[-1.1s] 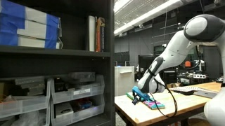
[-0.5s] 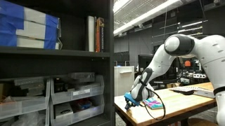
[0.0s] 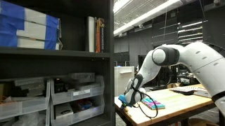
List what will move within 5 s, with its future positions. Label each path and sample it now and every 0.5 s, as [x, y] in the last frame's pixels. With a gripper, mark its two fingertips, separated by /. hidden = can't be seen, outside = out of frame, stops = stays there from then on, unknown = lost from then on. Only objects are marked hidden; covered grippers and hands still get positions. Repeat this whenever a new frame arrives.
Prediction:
gripper: [125, 106]/[122, 104] [128, 105]/[125, 103] [126, 105]/[124, 103] [128, 105]/[122, 102] [128, 105]/[122, 101] [128, 105]/[122, 101] [128, 105]/[122, 101] [127, 105]/[120, 100] [127, 102]/[121, 96] [131, 99]/[125, 93] [131, 98]/[125, 93]

